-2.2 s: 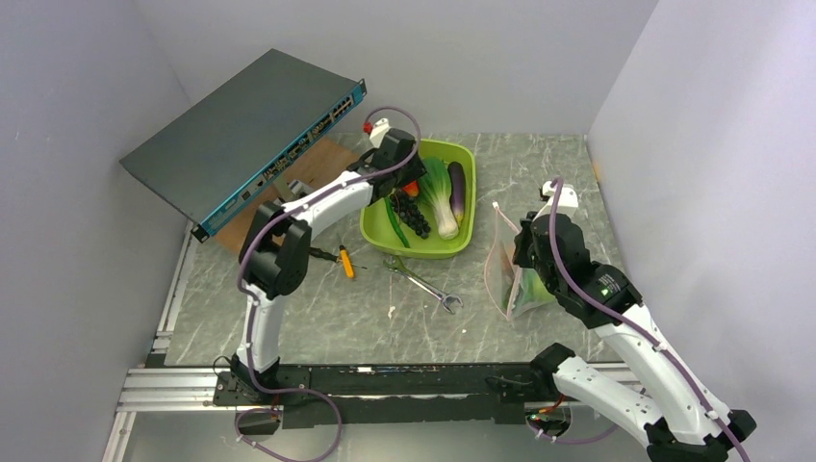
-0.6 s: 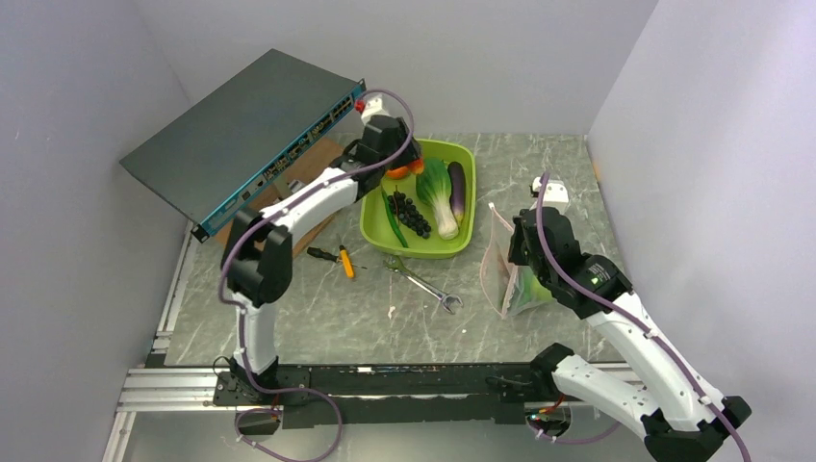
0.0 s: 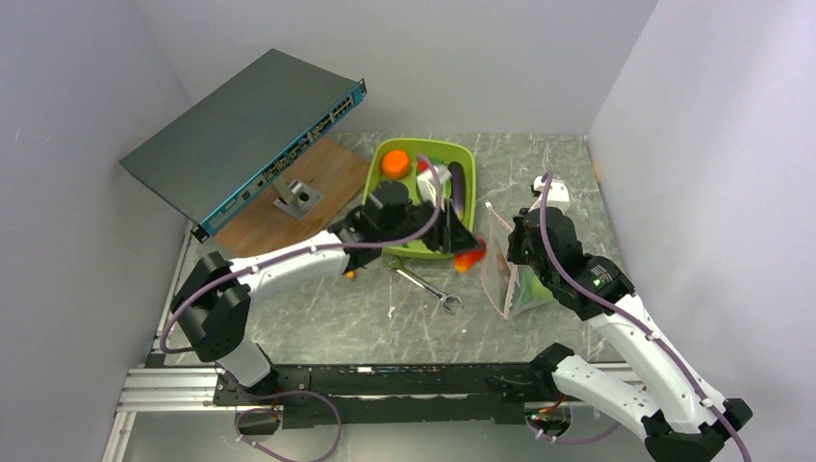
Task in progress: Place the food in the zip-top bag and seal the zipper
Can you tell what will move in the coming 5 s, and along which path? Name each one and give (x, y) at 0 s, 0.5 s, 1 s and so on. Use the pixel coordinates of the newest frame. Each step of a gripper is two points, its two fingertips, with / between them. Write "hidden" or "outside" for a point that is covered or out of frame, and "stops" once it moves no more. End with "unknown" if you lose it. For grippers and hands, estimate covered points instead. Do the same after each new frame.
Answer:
red-orange fruit: (469, 257) (487, 275) (489, 276) (490, 284) (495, 272) (498, 257) (500, 254) (511, 254) (516, 264) stops
clear zip-top bag with pink zipper: (515, 268) (516, 268) (514, 268) (513, 268) (507, 261) (501, 254) (498, 255) (502, 257) (512, 258) (516, 263) (515, 265)
round light green fruit: (539, 288) (541, 289) (538, 290) (537, 291) (525, 291) (512, 291) (507, 290) (512, 292) (529, 300) (536, 302) (538, 302)
dark green cucumber: (520, 286) (521, 286) (514, 285) (513, 285) (505, 272) (496, 259) (495, 259) (497, 265) (510, 277) stops
robot's left gripper: (470, 239)/(480, 243) (489, 264)/(500, 264) (486, 261)/(498, 257) (481, 255)/(501, 249) (462, 234)/(483, 237) (459, 248)/(479, 251) (430, 235)/(455, 240) (423, 217)/(447, 219) (462, 248)/(474, 254) (480, 247)/(481, 248) (458, 236)/(476, 245)
robot's right gripper: (512, 236)/(512, 236) (513, 234)/(513, 234) (506, 233)/(507, 233) (505, 234)/(506, 234) (504, 234)/(505, 234) (518, 214)/(519, 215) (539, 219)/(540, 219) (547, 220)/(547, 220) (536, 216)/(536, 216) (522, 231)/(529, 231) (527, 235)/(528, 235)

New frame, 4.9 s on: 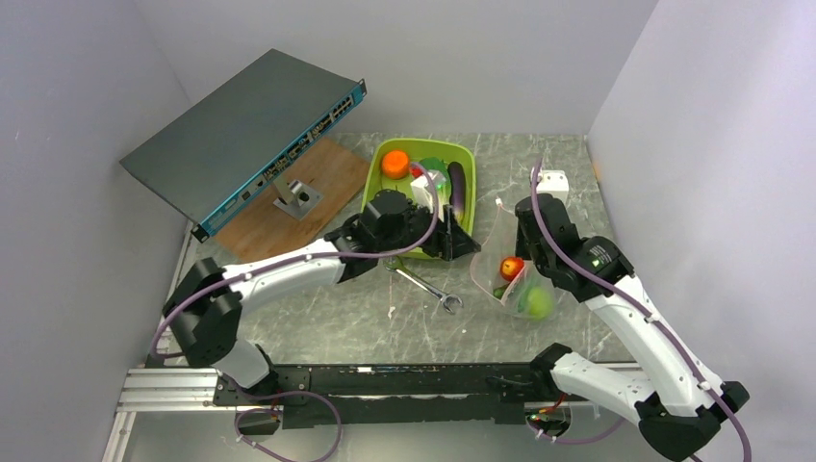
bunch of dark grapes: hidden (409, 213) (414, 214) (418, 216) (419, 216) (414, 216) (440, 220) (471, 245) (483, 267) (489, 261) (495, 275)
robot's left gripper: (462, 239)/(479, 247) (420, 196)/(445, 195) (404, 213)/(426, 203) (406, 219)/(426, 204) (414, 224)/(432, 211) (411, 220)/(415, 218) (423, 208)/(426, 209) (466, 261)/(467, 264) (471, 272)/(473, 273) (480, 258)/(483, 259) (479, 252)/(496, 256)

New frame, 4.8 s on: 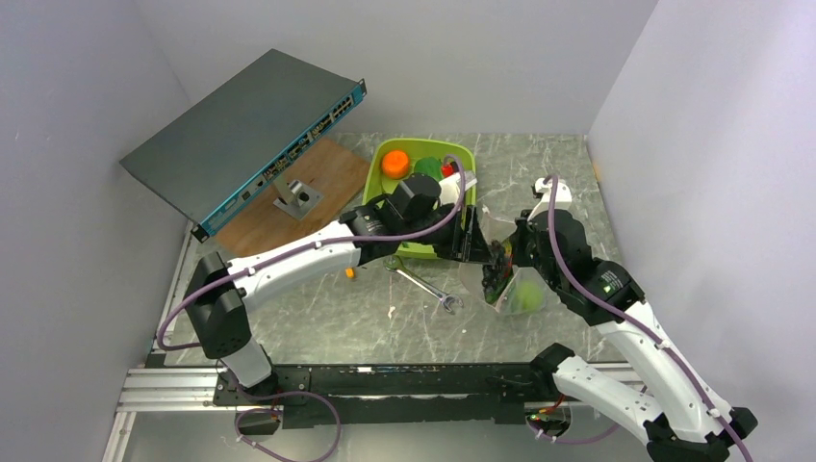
red-orange fruit: (504, 262) (498, 264) (496, 264) (495, 263) (494, 263) (493, 263) (493, 263) (491, 263) (491, 262) stops
bunch of dark grapes: (495, 269) (496, 286) (494, 287) (492, 287) (491, 286) (491, 286) (490, 286) (488, 285) (488, 285) (487, 291) (490, 292)
long green chili pepper: (394, 221) (394, 221) hidden (394, 221) (394, 221) (395, 223) (402, 239) (415, 263) (447, 306) (482, 287) (487, 273)
lime green plastic tray: (420, 198) (420, 198) (420, 198) (420, 198) (420, 198) (419, 201) (414, 217) stops
round orange: (395, 163) (395, 163) (395, 163) (395, 163) (397, 162) (398, 165) (396, 182) stops
green and white bok choy: (439, 197) (439, 197) (439, 197) (439, 197) (439, 197) (438, 200) (433, 214) stops
purple eggplant: (456, 190) (456, 190) (456, 190) (456, 190) (456, 190) (456, 194) (454, 208) stops
robot's left gripper: (480, 257)/(493, 260) (468, 236)/(485, 242) (394, 216)/(417, 216) (389, 213)/(405, 210) (387, 222)/(396, 220) (395, 223)/(395, 223) (403, 221)/(403, 221) (412, 260)/(412, 260) (444, 310)/(444, 310) (491, 283)/(492, 282) (485, 283)/(491, 271)
robot's right gripper: (512, 237)/(512, 237) (511, 237)/(512, 237) (509, 238)/(509, 238) (507, 237)/(508, 237) (507, 237)/(508, 237) (507, 237)/(508, 237) (504, 238)/(504, 238) (501, 236)/(502, 236) (497, 236)/(497, 236) (491, 241)/(492, 241) (493, 243)/(493, 243)

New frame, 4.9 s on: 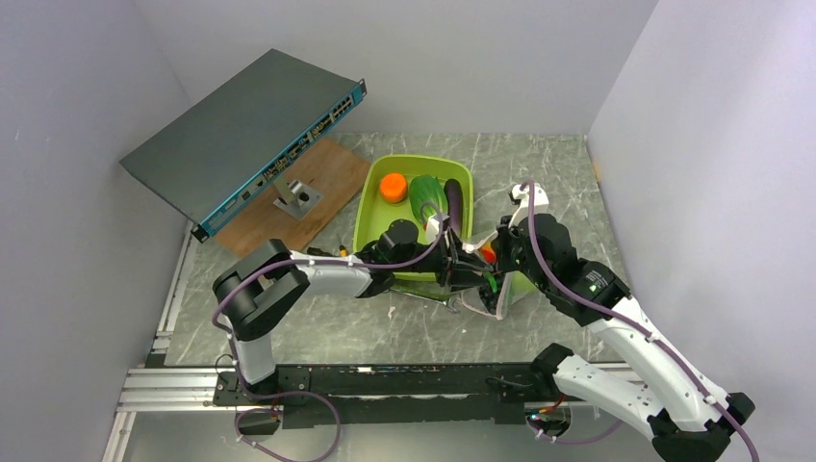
red-orange fruit: (487, 257) (491, 257) (489, 264) (463, 286) (397, 344) (381, 349) (388, 341) (388, 336) (387, 332) (382, 327) (381, 326)
bunch of dark grapes: (490, 292) (490, 290) (492, 291) (468, 301) (412, 327) (398, 317) (400, 314) (403, 311) stops
long green chili pepper: (488, 274) (481, 266) (482, 273) (453, 286) (385, 336) (366, 341) (363, 334) (366, 329) (366, 323) stops
clear zip-top bag with pink zipper: (496, 274) (495, 274) (496, 273) (468, 286) (400, 328) (383, 325) (386, 322) (387, 319) (389, 314) (392, 305) (390, 304)
round light green fruit: (519, 286) (518, 285) (517, 293) (482, 303) (382, 327) (350, 319) (349, 321) stops
dark green cucumber: (496, 271) (495, 271) (494, 271) (458, 287) (372, 348) (347, 357) (353, 350) (355, 344) (357, 340) (361, 331) (362, 328)
robot's left gripper: (487, 282)/(492, 270) (464, 274)/(473, 271) (442, 256)/(451, 260) (408, 232)/(416, 242) (324, 233)/(336, 244) (328, 248)/(347, 262) (380, 275)/(391, 294) (407, 279)/(413, 297) (411, 279)/(411, 279) (401, 280)/(401, 280) (403, 281)/(403, 281)
robot's right gripper: (493, 243)/(493, 243) (494, 241)/(494, 241) (501, 235)/(502, 235) (465, 246)/(465, 246) (395, 296)/(395, 295) (400, 270)/(400, 270) (400, 272)/(400, 272) (402, 271)/(402, 271) (410, 269)/(414, 267) (438, 252)/(456, 238) (423, 289)/(429, 252)

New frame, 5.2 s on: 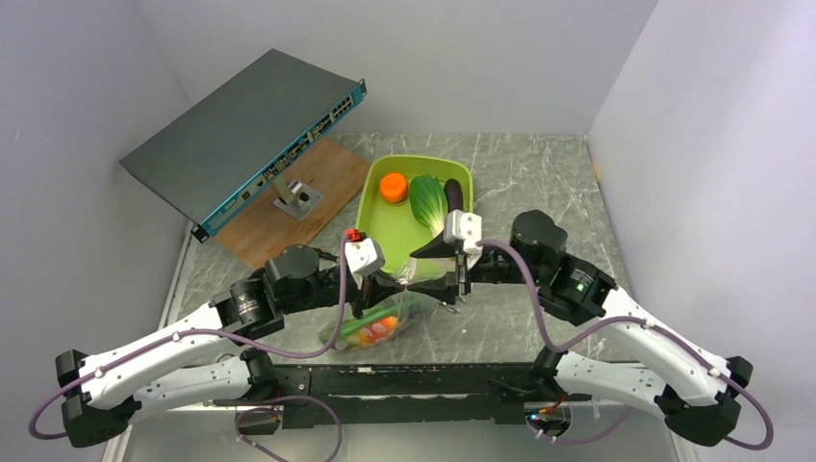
red-orange fruit: (381, 328) (381, 328) (381, 328) (379, 329) (376, 326) (371, 325) (355, 319) (340, 311) (340, 308) (340, 307) (349, 300)
bunch of dark grapes: (402, 310) (402, 310) (402, 310) (402, 311) (401, 311) (402, 312) (393, 311) (380, 307) (379, 305) (380, 304) (391, 300)
long green chili pepper: (367, 320) (367, 320) (367, 320) (363, 321) (364, 318) (372, 314) (373, 309) (367, 303) (367, 301) (367, 300) (377, 296)
clear zip-top bag with pink zipper: (386, 308) (384, 313) (384, 313) (382, 313) (380, 312) (380, 310) (374, 302) (367, 294) (365, 292) (367, 290) (381, 283)
round light green fruit: (344, 327) (344, 327) (344, 327) (339, 328) (338, 327) (336, 325) (331, 321) (328, 317) (328, 315) (328, 314) (336, 310)
dark green cucumber: (362, 329) (362, 329) (362, 329) (360, 329) (362, 327) (368, 323) (369, 321) (365, 320) (364, 317) (363, 317) (372, 313)
robot's left gripper: (404, 286)/(404, 286) (403, 287)/(403, 287) (404, 289)/(404, 289) (400, 282)/(403, 292) (402, 283)/(403, 287) (390, 286)/(390, 286) (345, 262)/(345, 262) (319, 256)/(319, 256) (321, 253)/(321, 253) (324, 252)/(324, 252) (326, 247)/(335, 255)
robot's right gripper: (407, 287)/(409, 257) (401, 290)/(401, 271) (399, 289)/(399, 276) (398, 286)/(398, 285) (395, 285)/(395, 283) (401, 284)/(401, 282) (430, 282)/(430, 281) (444, 284)/(444, 283) (428, 297)/(438, 269) (375, 271)/(388, 238) (373, 257)/(373, 257)

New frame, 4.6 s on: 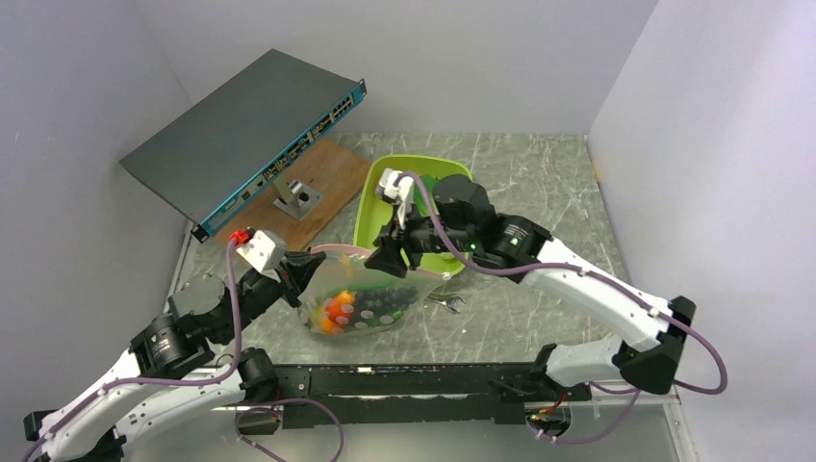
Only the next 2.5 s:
red-orange fruit: (340, 306) (353, 297) (477, 274) hidden (558, 237) (555, 237)
bunch of dark grapes: (380, 304) (395, 299) (510, 283) hidden (542, 264) (546, 265)
long green chili pepper: (367, 300) (381, 295) (501, 277) hidden (542, 281) (546, 282)
clear zip-top bag with pink zipper: (369, 290) (386, 281) (498, 263) (591, 251) (555, 257) (538, 262)
round light green fruit: (328, 314) (339, 309) (484, 306) (574, 288) (583, 291) (583, 295)
dark green cucumber: (363, 317) (376, 311) (498, 296) hidden (551, 277) (555, 277)
robot's left gripper: (325, 252)/(325, 252) (317, 239)/(340, 258) (312, 238)/(342, 264) (326, 244)/(354, 274) (315, 258)/(340, 289) (281, 247)/(312, 276)
robot's right gripper: (365, 263)/(373, 245) (392, 248)/(393, 248) (530, 213)/(531, 213) (630, 223)/(631, 223) (534, 219)/(537, 219) (489, 189)/(531, 194)

